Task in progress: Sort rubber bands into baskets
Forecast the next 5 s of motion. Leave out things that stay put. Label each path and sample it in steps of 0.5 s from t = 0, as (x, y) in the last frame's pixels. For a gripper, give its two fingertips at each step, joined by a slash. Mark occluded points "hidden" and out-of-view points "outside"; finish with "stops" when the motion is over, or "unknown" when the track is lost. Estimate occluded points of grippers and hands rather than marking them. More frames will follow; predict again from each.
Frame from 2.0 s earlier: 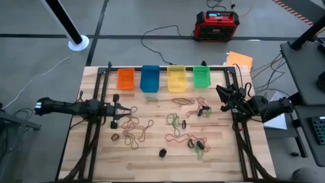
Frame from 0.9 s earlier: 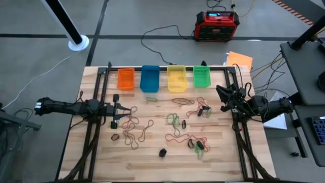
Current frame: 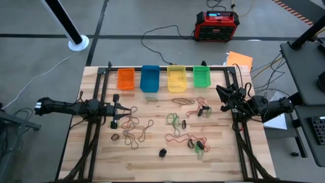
robot's left gripper: (131, 111)/(131, 114) (131, 111)/(131, 114) (131, 111)/(131, 114) (128, 104)/(127, 107) (128, 97)/(128, 100) (137, 99)/(138, 101) (143, 102)/(143, 105) (145, 104)/(146, 107) (147, 111)/(148, 114) (146, 114)/(146, 116) (143, 120)/(143, 122)
robot's right gripper: (213, 90)/(213, 88) (213, 90)/(213, 88) (213, 90)/(213, 88) (214, 88)/(215, 87) (207, 89)/(208, 87) (201, 89)/(202, 87) (193, 97)/(194, 95) (186, 101)/(187, 99) (183, 109)/(183, 107) stops

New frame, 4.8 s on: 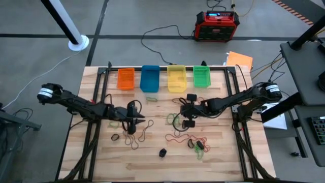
robot's left gripper: (145, 119)/(145, 121) (142, 121)/(143, 123) (140, 117)/(140, 119) (140, 114)/(141, 116) (140, 113)/(141, 116) (140, 112)/(141, 114) (141, 111)/(141, 114) (141, 111)/(141, 113) (143, 109)/(143, 111) (142, 106)/(143, 109) (142, 106)/(143, 109)
robot's right gripper: (182, 111)/(182, 109) (179, 109)/(179, 106) (176, 115)/(176, 109) (177, 118)/(178, 111) (178, 121)/(178, 114) (178, 120)/(178, 116) (178, 117)/(178, 117) (176, 114)/(176, 114) (172, 103)/(172, 103) (174, 70)/(174, 70) (175, 71)/(175, 70)

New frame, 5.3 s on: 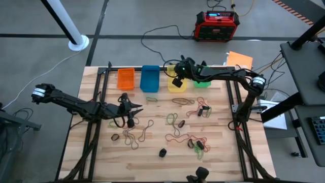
brown rubber band: (134, 115) (134, 115) (134, 115) (134, 115) (134, 115) (134, 115) (134, 115) (134, 115) (134, 115) (136, 115) (141, 113)
robot's left gripper: (142, 106)/(143, 109) (142, 107)/(143, 109) (142, 119)/(142, 121) (133, 120)/(134, 123) (134, 115)/(135, 119) (133, 115)/(133, 120) (133, 117)/(133, 119) (134, 117)/(134, 117) (137, 116)/(137, 116) (138, 113)/(138, 113) (141, 111)/(141, 111)
robot's right gripper: (176, 71)/(177, 70) (173, 73)/(176, 68) (177, 92)/(179, 86) (178, 97)/(179, 91) (178, 97)/(179, 91) (178, 97)/(179, 91) (178, 97)/(179, 91) (179, 99)/(181, 93) stops

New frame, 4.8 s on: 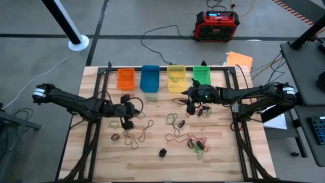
brown rubber band: (139, 114) (144, 111) (144, 100) (132, 76) hidden (127, 77) (127, 78) hidden (127, 79) stops
robot's left gripper: (140, 112)/(140, 112) (140, 104)/(140, 104) (140, 90)/(140, 90) (128, 66)/(128, 66) (124, 67)/(124, 67) (123, 72)/(123, 72) (123, 75)/(125, 76) (125, 74)/(129, 77) (141, 98)/(141, 103) (145, 106)/(145, 111) (144, 102)/(143, 107)
robot's right gripper: (179, 100)/(181, 94) (179, 100)/(181, 94) (179, 100)/(181, 94) (179, 100)/(181, 94) (180, 100)/(181, 94) (180, 100)/(181, 94) (180, 100)/(181, 94) (179, 101)/(181, 95) (183, 103)/(185, 98) (186, 102)/(188, 97) (181, 104)/(183, 99)

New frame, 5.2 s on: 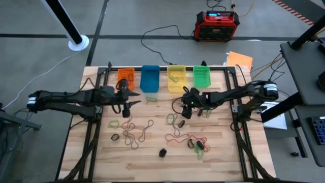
brown rubber band: (183, 101) (183, 101) (183, 101) (178, 103) (171, 107) (164, 110) (160, 108) (160, 108) (151, 99) (142, 89) (133, 79)
robot's left gripper: (140, 95)/(141, 101) (139, 96)/(139, 101) (140, 96)/(141, 101) (141, 97)/(142, 102) (146, 96)/(146, 102) (153, 100)/(153, 108) (155, 103)/(155, 109) (155, 105)/(155, 105) (150, 92)/(150, 92) (131, 73)/(131, 73) (123, 72)/(123, 72)
robot's right gripper: (180, 106)/(182, 101) (178, 105)/(181, 100) (178, 105)/(179, 102) (173, 103)/(173, 103) (166, 105)/(166, 105) (159, 106)/(159, 106) (155, 105)/(155, 105) (155, 103)/(155, 102) (158, 101)/(159, 96) stops

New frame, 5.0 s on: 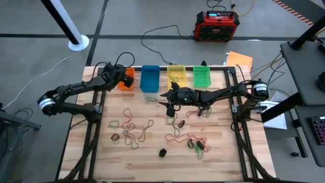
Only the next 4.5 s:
robot's left gripper: (123, 72)/(123, 72) (121, 73)/(121, 73) (130, 77)/(130, 77) (124, 77)/(124, 77) (123, 75)/(127, 78) (129, 76)/(134, 80) (141, 99)/(142, 105) (140, 95)/(141, 101) stops
robot's right gripper: (159, 102)/(160, 96) (159, 102)/(160, 96) (159, 102)/(161, 97) (160, 103)/(161, 98) (160, 104)/(162, 98) (163, 106)/(164, 100) (169, 106)/(170, 101) (172, 108)/(172, 102) (157, 107)/(158, 102) (154, 104)/(156, 99)

